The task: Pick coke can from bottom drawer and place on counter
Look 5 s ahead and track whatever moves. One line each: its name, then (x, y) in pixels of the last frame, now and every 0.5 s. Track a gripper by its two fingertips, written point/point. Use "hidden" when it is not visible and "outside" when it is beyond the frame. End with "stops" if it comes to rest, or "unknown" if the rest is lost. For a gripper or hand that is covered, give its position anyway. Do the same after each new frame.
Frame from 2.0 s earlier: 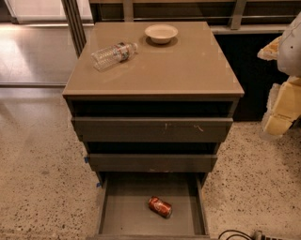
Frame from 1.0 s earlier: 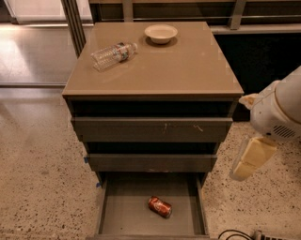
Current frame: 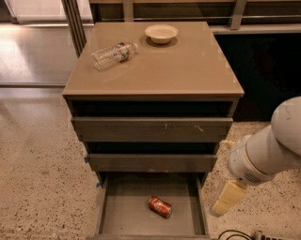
robot gripper with yellow fingers: (213, 214)/(222, 142) (201, 225)/(211, 161) (188, 236)/(201, 180) (190, 237)/(205, 182) (192, 237)/(208, 184) (189, 229)/(203, 181) (184, 225)/(198, 182) (174, 228)/(187, 186) (161, 233)/(173, 193) (153, 236)/(166, 197) (150, 234)/(160, 196)

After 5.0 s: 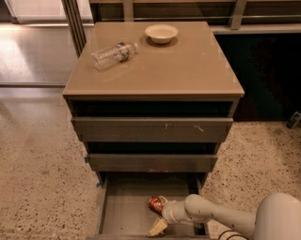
red coke can: (160, 207) (160, 207) (160, 207) (160, 207) (160, 207) (159, 207) (159, 212) (158, 214) (158, 214) (158, 214) (158, 208)
robot gripper with yellow fingers: (150, 234)/(160, 196) (150, 233)/(160, 195) (151, 228)/(162, 191) (152, 224)/(164, 188) (151, 225)/(162, 191) (150, 226)/(160, 194) (149, 220)/(156, 200) (148, 218)/(155, 202) (148, 217)/(154, 202) (148, 216)/(154, 201) (148, 211)/(154, 196)

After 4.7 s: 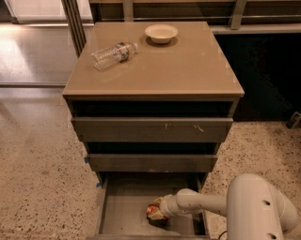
red coke can: (158, 213) (159, 206) (160, 198) (162, 188) (166, 175) (165, 158) (166, 152) (167, 148) (168, 135) (165, 114) (161, 93)
robot gripper with yellow fingers: (148, 216)/(154, 201) (149, 209)/(154, 193) (150, 201)/(154, 186) (152, 192)/(155, 177) (155, 179)/(158, 164) (155, 162)/(156, 146) (155, 156)/(156, 140) (156, 152)/(157, 135) (156, 140)/(157, 121) (153, 120)/(153, 100) (149, 100)/(149, 78)

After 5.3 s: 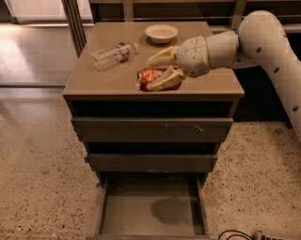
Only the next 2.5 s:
red coke can: (159, 80) (159, 58) (165, 62) (168, 69) stops
robot gripper with yellow fingers: (147, 87)/(146, 64) (147, 66)/(144, 44) (154, 68)/(152, 49) (158, 74)/(157, 56) (156, 72)/(157, 54) (156, 72)/(156, 54)

